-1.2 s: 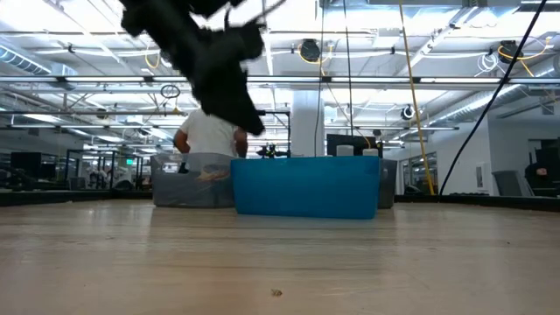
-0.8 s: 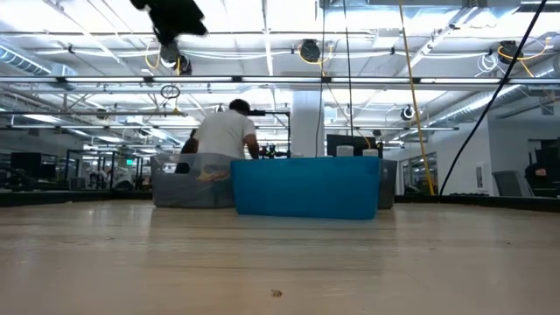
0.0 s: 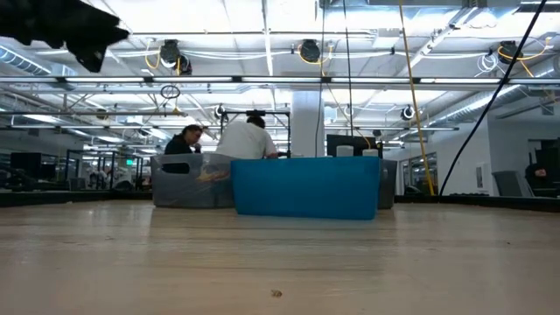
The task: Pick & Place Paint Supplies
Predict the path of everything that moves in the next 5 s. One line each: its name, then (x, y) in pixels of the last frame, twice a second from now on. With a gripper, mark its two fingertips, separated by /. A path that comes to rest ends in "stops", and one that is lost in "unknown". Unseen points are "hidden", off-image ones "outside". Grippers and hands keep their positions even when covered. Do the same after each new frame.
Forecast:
robot's left gripper: (130, 36)/(121, 23) (126, 57)/(115, 46) (130, 71)/(120, 61) stops
robot's right gripper: outside outside (479, 4)/(459, 22) (475, 32)/(456, 46) (462, 79)/(444, 89) (444, 95)/(431, 102) stops

